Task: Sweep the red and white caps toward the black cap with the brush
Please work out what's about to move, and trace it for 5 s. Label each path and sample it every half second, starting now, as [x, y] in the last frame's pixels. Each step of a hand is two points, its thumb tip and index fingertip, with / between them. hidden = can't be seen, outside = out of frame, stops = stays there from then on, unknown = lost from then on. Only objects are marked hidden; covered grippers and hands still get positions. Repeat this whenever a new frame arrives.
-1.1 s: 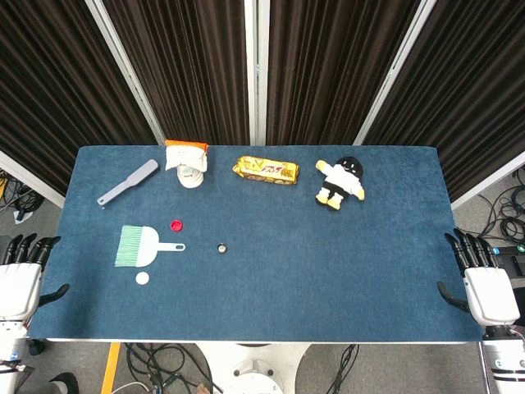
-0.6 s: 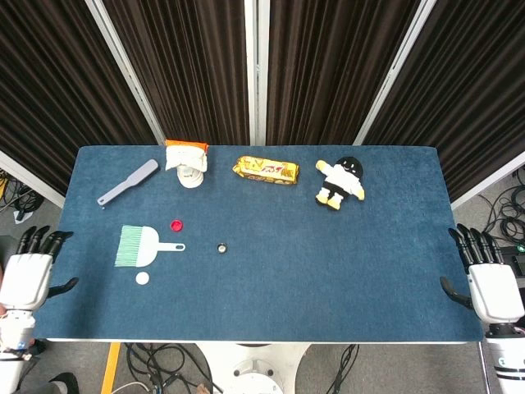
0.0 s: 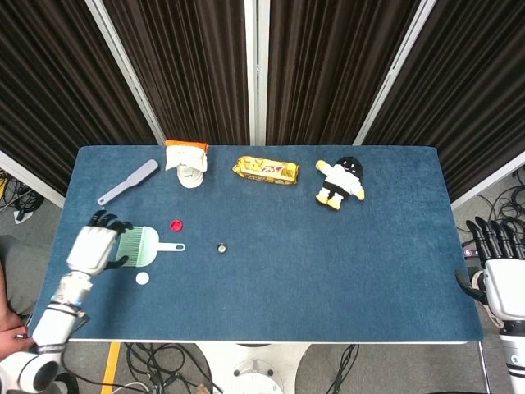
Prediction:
mint green hand brush: [144, 246] [144, 246] [144, 246] [144, 247] [147, 247] [154, 235] [164, 220] [185, 224] [215, 236] [219, 236] [171, 233]
red bottle cap: [176, 225] [176, 225] [176, 225] [176, 225] [176, 225] [176, 225] [176, 225] hidden hidden hidden [232, 239]
left robot hand: [127, 257]/[132, 227] [155, 255]/[162, 229] [166, 249]/[172, 232] [166, 250]/[173, 233] [167, 251]/[175, 232] [168, 239]/[175, 218] [174, 219]/[179, 201] [196, 221]/[200, 205] [228, 232]/[233, 217] [232, 233]/[235, 217] [183, 228]/[183, 212]
right robot hand: [457, 270]/[468, 221] [463, 272]/[475, 222] [466, 272]/[479, 222] [467, 273]/[481, 224] [468, 274]/[483, 225] [470, 276]/[486, 226] [473, 278]/[490, 228] [473, 281]/[492, 230] [473, 282]/[492, 231] [474, 279]/[491, 228] [462, 267]/[475, 215]

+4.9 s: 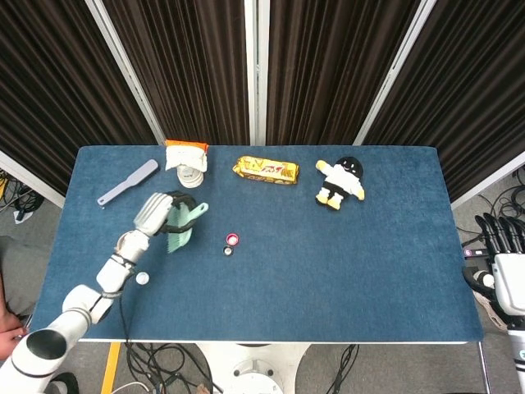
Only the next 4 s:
mint green hand brush: [183, 226] [140, 252] [133, 265] [156, 262] [193, 253] [223, 244] [217, 227] [162, 231] [162, 247]
white bottle cap: [142, 278] [142, 278] [142, 278] hidden hidden hidden [224, 250] stops
left robot hand: [194, 222]/[195, 205] [151, 247]/[151, 229] [143, 258]/[139, 240] [167, 255]/[163, 238] [204, 246]/[202, 229] [236, 239]/[236, 221] [228, 223]/[228, 205] [173, 234]/[178, 211] [153, 250]/[161, 208]
right robot hand: [463, 268]/[477, 216] [460, 264]/[470, 212] [457, 263]/[468, 212] [462, 265]/[473, 214] [469, 268]/[483, 217] [476, 272]/[492, 220] [477, 273]/[492, 219] [468, 269]/[482, 220] [463, 275]/[476, 225]
human hand: [24, 331]/[29, 341] [25, 331]/[34, 341] [25, 331]/[34, 341] [25, 331]/[34, 341] [25, 331]/[34, 341] [25, 331]/[34, 341] [25, 332]/[34, 341] [14, 312]/[21, 327] [16, 320]/[21, 330]

